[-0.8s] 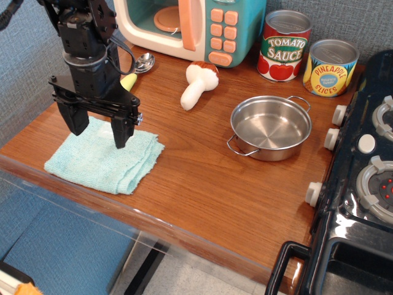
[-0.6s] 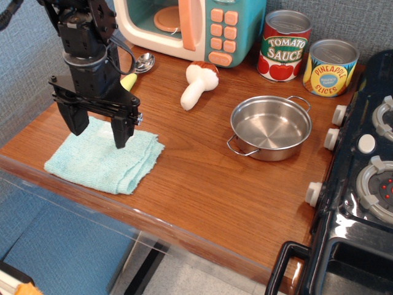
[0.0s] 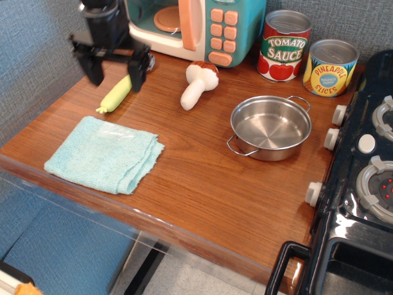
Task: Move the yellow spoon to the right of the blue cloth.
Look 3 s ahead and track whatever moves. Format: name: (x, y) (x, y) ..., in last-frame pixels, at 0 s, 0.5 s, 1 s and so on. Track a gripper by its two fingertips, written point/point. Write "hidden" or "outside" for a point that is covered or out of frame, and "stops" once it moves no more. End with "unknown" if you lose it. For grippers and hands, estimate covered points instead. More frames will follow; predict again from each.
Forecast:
spoon with yellow handle: (125, 84) (125, 84) (125, 83) (110, 68) (125, 123) (154, 158) (165, 163)
black robot gripper: (97, 84)/(136, 91) (95, 89)/(131, 95) (104, 92)/(129, 97) (93, 79)/(116, 83) (107, 136)/(133, 142) (136, 172)/(160, 179) (147, 178)/(170, 186)

